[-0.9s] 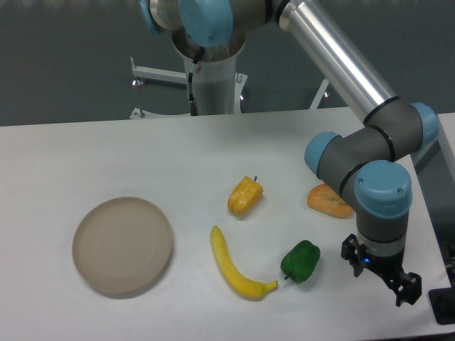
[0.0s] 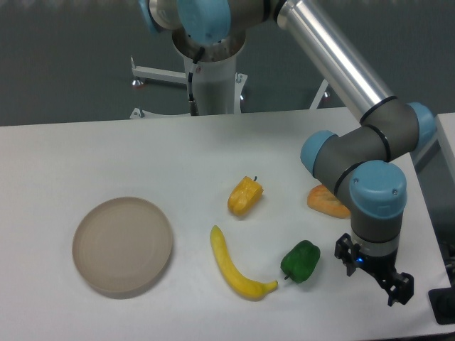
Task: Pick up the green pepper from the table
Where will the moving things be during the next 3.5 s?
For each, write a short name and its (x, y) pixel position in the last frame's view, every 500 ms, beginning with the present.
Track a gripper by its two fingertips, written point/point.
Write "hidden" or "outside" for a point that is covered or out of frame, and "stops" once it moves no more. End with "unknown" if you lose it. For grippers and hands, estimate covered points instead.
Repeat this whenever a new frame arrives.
green pepper: (301, 261) (301, 261) (301, 261) (301, 261) (301, 261) (305, 260) (310, 258) (314, 256)
gripper: (393, 300)/(355, 273) (360, 280)/(323, 255) (337, 263)/(302, 241) (333, 266)/(298, 245) (321, 264)/(288, 242) (317, 266)/(283, 244) (305, 261)/(294, 254) (329, 253)/(319, 245)

